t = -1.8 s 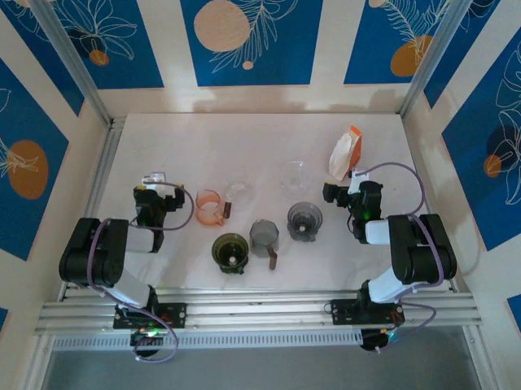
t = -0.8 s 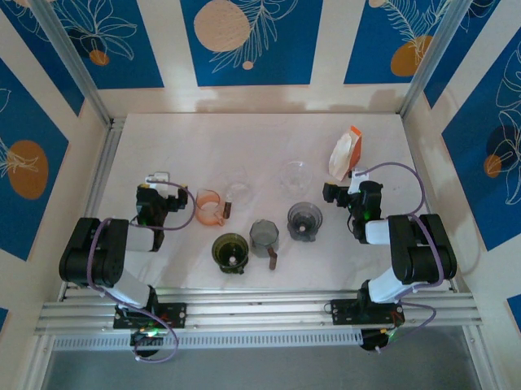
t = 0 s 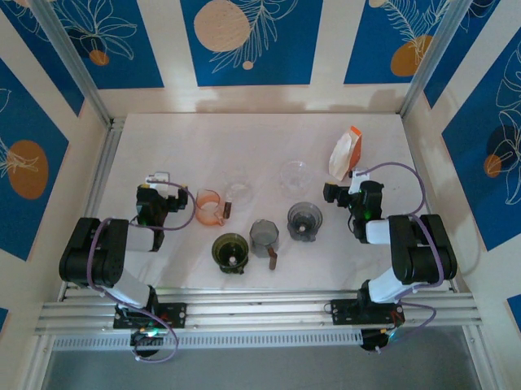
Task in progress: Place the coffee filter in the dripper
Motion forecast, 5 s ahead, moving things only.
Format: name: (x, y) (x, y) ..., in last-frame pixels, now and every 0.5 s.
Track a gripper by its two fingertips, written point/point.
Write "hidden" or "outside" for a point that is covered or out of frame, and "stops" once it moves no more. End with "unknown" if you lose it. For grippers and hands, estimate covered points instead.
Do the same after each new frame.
green coffee dripper: (230, 253) (230, 253) (230, 253) (230, 253) (234, 252) (239, 251) (241, 251) (240, 249) (238, 246) (236, 244) (255, 233)
robot's left gripper: (153, 185)/(181, 186) (137, 167)/(168, 163) (149, 177)/(163, 157) (185, 189)/(197, 179) (199, 253)/(209, 249) (208, 255)/(220, 254) (209, 245)/(222, 243) (214, 247)/(226, 246) (222, 248)/(226, 247) (221, 244)/(222, 244) (244, 221)/(245, 221)
robot's right gripper: (330, 183)/(356, 183) (339, 164)/(367, 170) (352, 169)/(372, 189) (297, 205)/(323, 208) (281, 244)/(307, 237) (284, 246)/(311, 239) (285, 247)/(311, 241) (285, 247)/(311, 241) (285, 247)/(311, 241) (286, 247)/(311, 242) (301, 240)/(326, 239)

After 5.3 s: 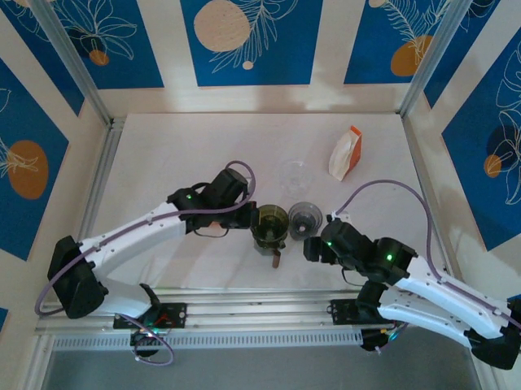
robot's left gripper: (256, 220)/(257, 220) (257, 217)/(258, 217) (254, 215)/(255, 215) (253, 217)/(260, 217) (244, 212)/(264, 211) (211, 219)/(235, 218) (209, 236)/(228, 233) (214, 238)/(230, 237) stops
robot's right gripper: (309, 244)/(334, 244) (312, 246)/(336, 245) (312, 246)/(337, 246) (312, 246)/(338, 246) (312, 246)/(338, 246) (315, 229)/(343, 233) (341, 170)/(356, 177) (345, 153)/(356, 158) (351, 148)/(362, 152) (355, 148)/(359, 149) (350, 145)/(351, 145)

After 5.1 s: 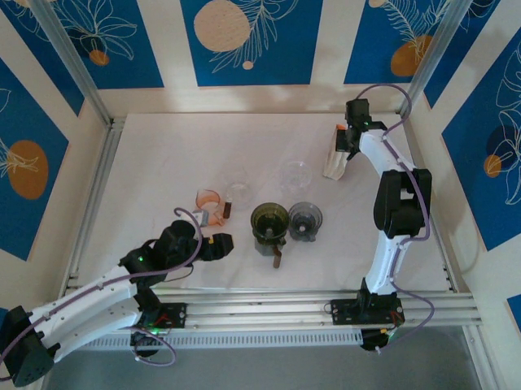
robot's right gripper: (349, 144)/(349, 144) (339, 142)/(340, 142) (338, 136)/(349, 136) (325, 138)/(335, 141) (323, 147)/(330, 149) (324, 144)/(331, 146) (323, 144)/(331, 147) (324, 147)/(328, 148) (325, 148)/(326, 149) (329, 140)/(330, 140) (336, 136)/(337, 136)

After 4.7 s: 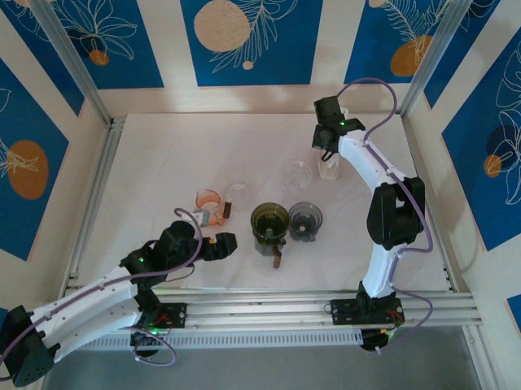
white paper coffee filter: (328, 147) (335, 156) (332, 170) (314, 191) (295, 213) (286, 218) (279, 218) (272, 219) stops
robot's left gripper: (214, 240)/(235, 238) (215, 239)/(236, 237) (214, 239)/(236, 238) (215, 241)/(237, 240) (216, 243)/(238, 242) (218, 245)/(240, 244) (221, 244)/(242, 244) (222, 242)/(243, 241) (227, 221)/(248, 222) (234, 210)/(256, 212) (238, 208)/(257, 211)
robot's right gripper: (329, 141)/(330, 141) (342, 137)/(343, 137) (328, 177)/(329, 177) (292, 218)/(292, 218) (291, 214)/(291, 214) (276, 216)/(276, 216) (267, 224)/(268, 224) (257, 223)/(274, 212) (272, 219)/(291, 209) (293, 210)/(314, 206) (295, 214)/(316, 212)

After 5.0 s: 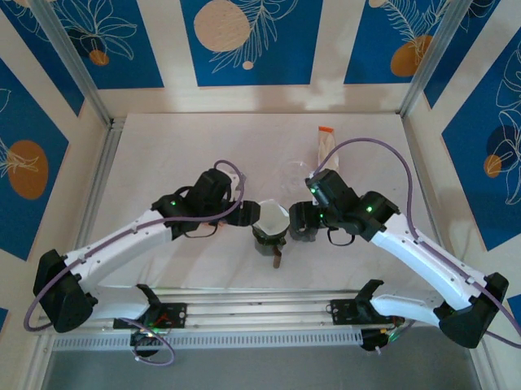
robot's right gripper: (295, 215)/(315, 212) (292, 219)/(310, 217) (291, 218)/(308, 216) (287, 214)/(297, 212) (287, 217)/(294, 215) (278, 216)/(288, 212) (261, 227)/(265, 225) (257, 231)/(260, 229) (267, 218)/(279, 212) (285, 216)/(292, 214) (283, 218)/(294, 215)

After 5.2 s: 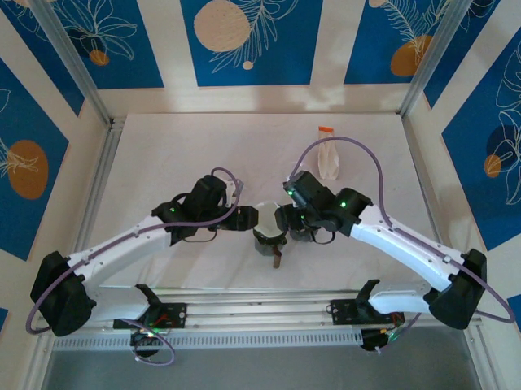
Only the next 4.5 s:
pink glass cup: hidden hidden (209, 208) (209, 208) (212, 206) (207, 203) (202, 212) (196, 228) (192, 233) (188, 238)
robot's left gripper: (242, 216)/(257, 217) (237, 212)/(258, 213) (198, 217)/(221, 212) (205, 221)/(225, 217) (210, 219)/(223, 217) (208, 214)/(212, 213) (201, 220)/(204, 219) (196, 243)/(199, 242) (191, 249)/(194, 248) (187, 252)/(190, 251)
robot's right gripper: (281, 218)/(298, 213) (285, 213)/(306, 208) (305, 232)/(325, 229) (309, 240)/(328, 238) (313, 257)/(330, 256) (312, 260)/(329, 260) (305, 263)/(321, 262) (294, 262)/(305, 261) (288, 256)/(296, 255) (280, 252)/(288, 250)

